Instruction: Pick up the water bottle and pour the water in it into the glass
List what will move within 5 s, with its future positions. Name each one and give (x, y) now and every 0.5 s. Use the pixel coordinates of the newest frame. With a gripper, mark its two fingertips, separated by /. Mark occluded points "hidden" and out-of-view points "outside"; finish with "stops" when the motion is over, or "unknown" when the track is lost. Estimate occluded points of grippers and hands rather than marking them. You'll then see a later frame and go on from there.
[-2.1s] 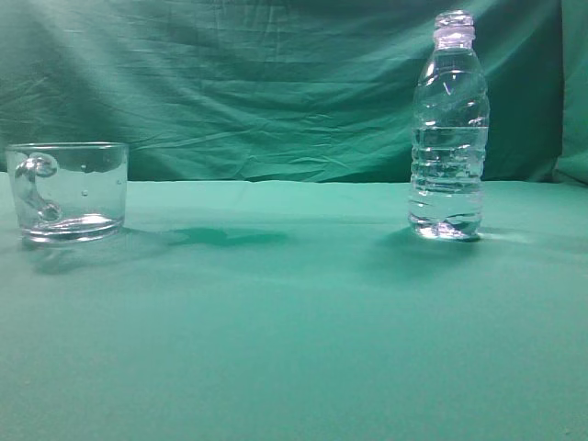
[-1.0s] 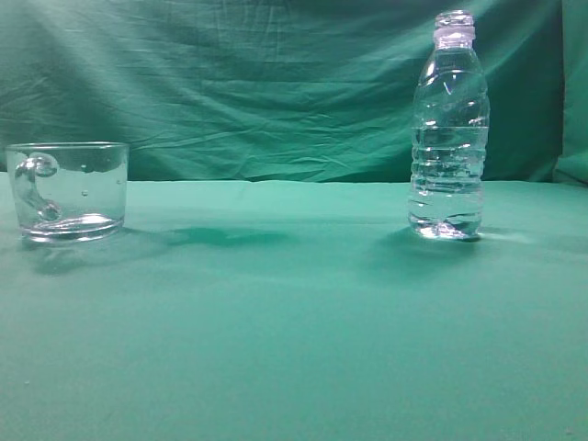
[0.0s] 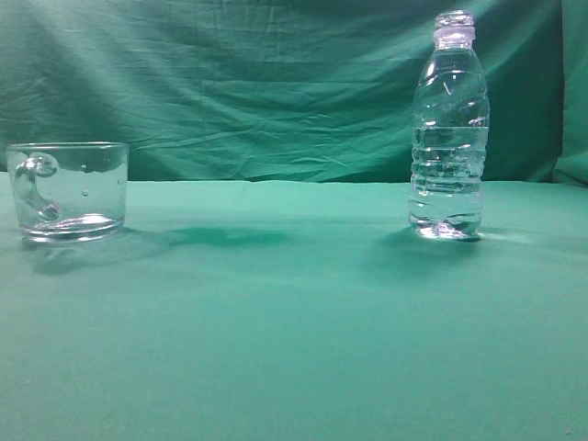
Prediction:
clear plastic water bottle: (449, 130) (449, 130) (449, 130) (448, 130) (444, 129) (439, 130) (414, 52) (356, 11) (249, 47) (222, 76) (200, 99)
robot's right gripper: outside outside (456, 59)/(524, 78) (406, 124)/(469, 137) (398, 148)/(440, 154) (406, 153)/(430, 155) (379, 73)/(399, 73) (334, 18)/(352, 13) (248, 76)/(262, 64) (197, 130)/(207, 113) (213, 125)/(217, 105)

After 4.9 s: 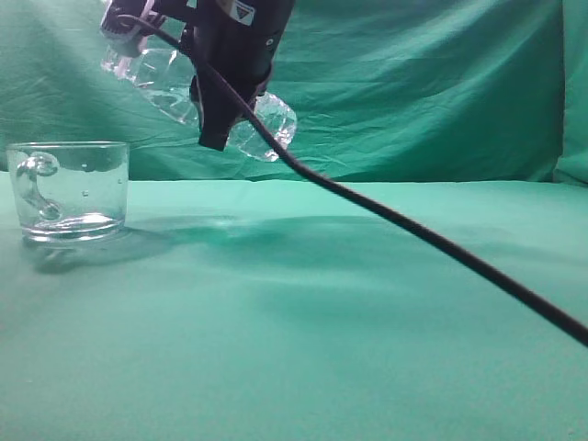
clear plastic water bottle: (200, 100) (200, 90) (198, 81) (199, 80) (201, 79) (205, 79) (205, 79) (221, 69) (265, 39) (309, 10) (406, 5)
robot's right gripper: (212, 127)/(216, 108) (216, 117)/(217, 96) (213, 107)/(210, 85) (214, 106)/(210, 85) (217, 106)/(212, 84) (221, 104)/(216, 83) (221, 104)/(216, 83) (221, 104)/(216, 83) (174, 112)/(186, 95) outside (384, 10)/(403, 18)

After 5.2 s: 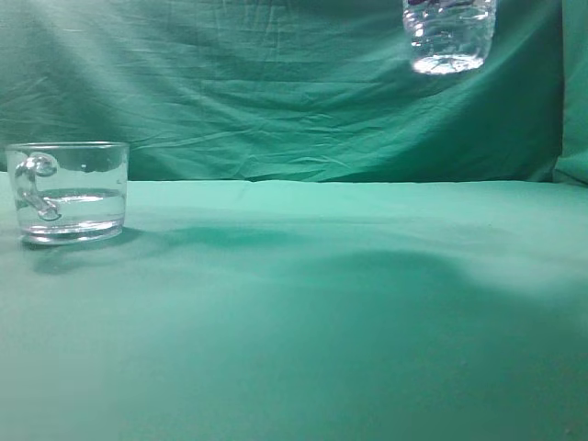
clear plastic water bottle: (450, 5) (456, 62) (461, 113) (462, 129) stops
robot's right gripper: outside (422, 72)/(434, 74) (424, 139)/(435, 141) (427, 154)/(442, 155) (412, 91)/(445, 98) outside outside stops

